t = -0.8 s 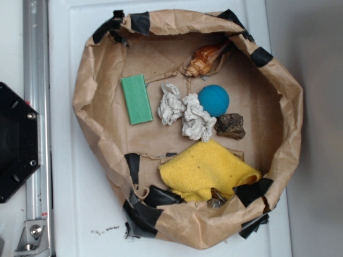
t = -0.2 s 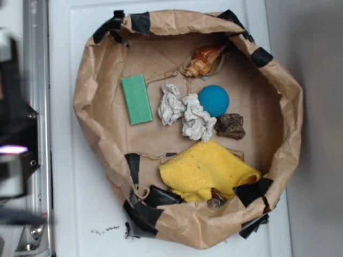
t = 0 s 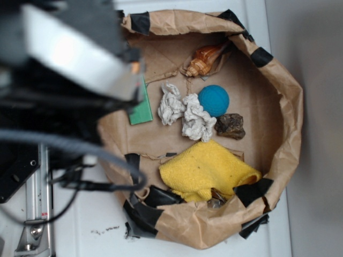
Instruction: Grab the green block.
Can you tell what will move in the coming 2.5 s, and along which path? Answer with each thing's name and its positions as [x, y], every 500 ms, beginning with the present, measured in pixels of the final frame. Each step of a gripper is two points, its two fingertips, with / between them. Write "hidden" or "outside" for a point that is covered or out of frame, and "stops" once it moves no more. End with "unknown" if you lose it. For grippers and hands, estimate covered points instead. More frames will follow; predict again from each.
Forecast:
robot gripper: [67, 88]/[102, 112] [121, 84]/[155, 106] [147, 81]/[181, 103] [147, 90]/[180, 108] [133, 99]/[166, 107] [140, 98]/[161, 103]

